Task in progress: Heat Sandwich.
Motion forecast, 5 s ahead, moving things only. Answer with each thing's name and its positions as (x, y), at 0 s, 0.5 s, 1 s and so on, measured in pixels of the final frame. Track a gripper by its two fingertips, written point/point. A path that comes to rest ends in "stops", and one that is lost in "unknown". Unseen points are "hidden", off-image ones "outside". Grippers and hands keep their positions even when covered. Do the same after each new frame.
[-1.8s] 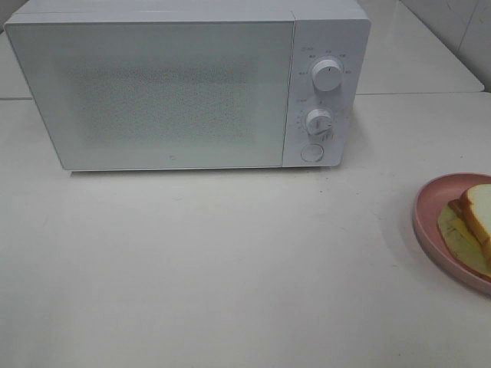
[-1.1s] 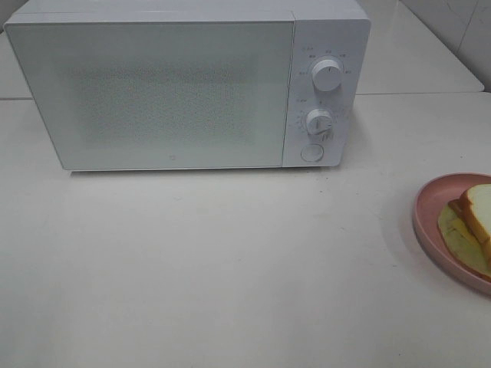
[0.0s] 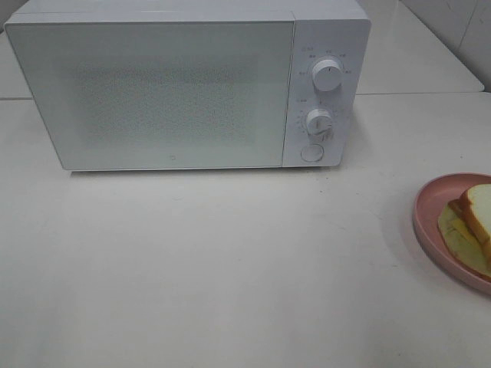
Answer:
black robot gripper: outside outside (462, 127)/(468, 125) (422, 130)/(428, 128) (382, 133)/(388, 131) (351, 141)/(357, 140) (334, 158)/(340, 156) (330, 157)/(336, 157) (346, 146)/(349, 151) (351, 167)/(352, 173) (340, 173)/(340, 179)

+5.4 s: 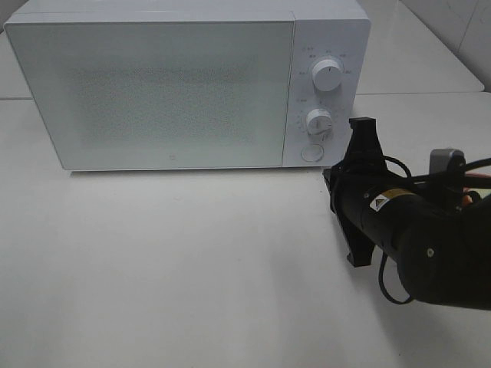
white microwave door: (160, 97) (160, 97) (160, 97) (160, 97) (159, 99) (156, 112) (121, 150) (88, 181) stops
black robot gripper: (328, 172)/(328, 178) (319, 162)/(319, 168) (314, 154)/(314, 160) (312, 150)/(312, 156) (312, 150)/(312, 156) (309, 151)/(309, 156) (310, 151)/(310, 156) (310, 150)/(310, 155) (311, 154)/(312, 160) (309, 182)/(312, 187) (315, 215)/(322, 218)

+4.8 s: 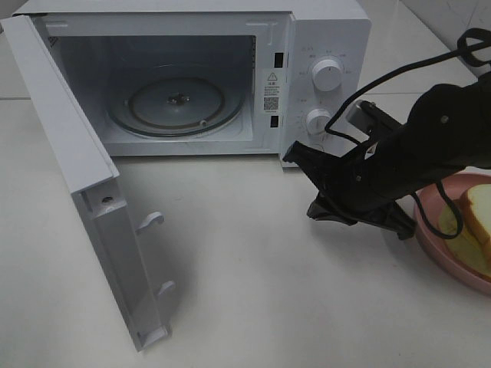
black robot gripper: (310, 212)/(315, 215) (335, 223)/(343, 224) (372, 235)/(408, 227) (388, 241)/(464, 220) (400, 241)/(474, 221) (401, 254)/(468, 236) (404, 267)/(458, 250) (420, 258)/(431, 249) (424, 260)/(434, 250) (450, 262)/(459, 252) (460, 268)/(470, 257)

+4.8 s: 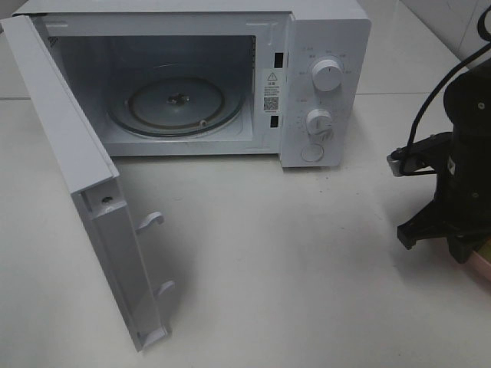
pink plate with sandwich: (489, 233) (489, 233) (489, 238) (488, 244) (445, 248) (393, 242) (341, 235) (336, 212) (311, 204) (304, 200) (287, 189)
black robot gripper: (460, 262)/(470, 252) (460, 276)/(470, 265) (473, 290)/(480, 279) (457, 297)/(464, 287) (434, 311)/(439, 299) (408, 299)/(412, 287) (380, 287)/(382, 276) (381, 258)/(382, 247) (364, 244)/(367, 232) (363, 237)/(365, 226) (348, 224)/(350, 213)

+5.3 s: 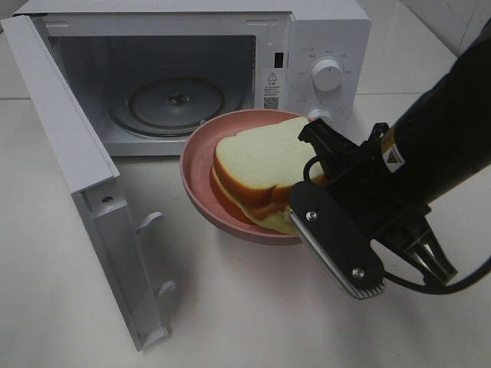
pink plate with sandwich: (265, 176) (234, 154) (216, 141) (199, 127) (181, 113) (178, 105) (179, 102) (184, 102) (186, 104) stops
black robot gripper: (326, 209)/(328, 199) (290, 188)/(292, 178) (266, 174)/(268, 165) (242, 161)/(244, 152) (218, 147)/(219, 139) (204, 140)/(205, 132) (198, 138)/(199, 129) (201, 138)/(202, 129) (203, 138)/(203, 129) (205, 138)/(205, 128) (203, 140)/(203, 122)

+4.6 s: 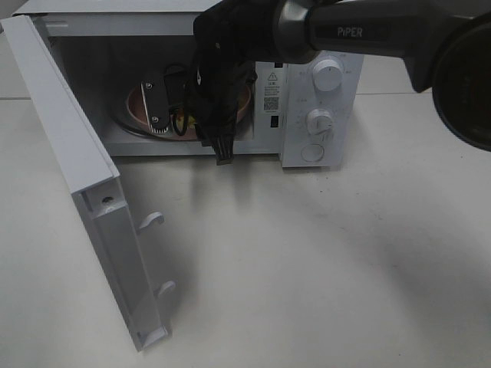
black robot gripper: (205, 138)/(205, 128) (202, 141)/(203, 121) (199, 143)/(201, 113) (201, 147)/(203, 108) (219, 156)/(221, 112) (244, 170)/(247, 122) (284, 197)/(292, 147) (342, 232)/(363, 181) (421, 265)/(457, 215) outside outside

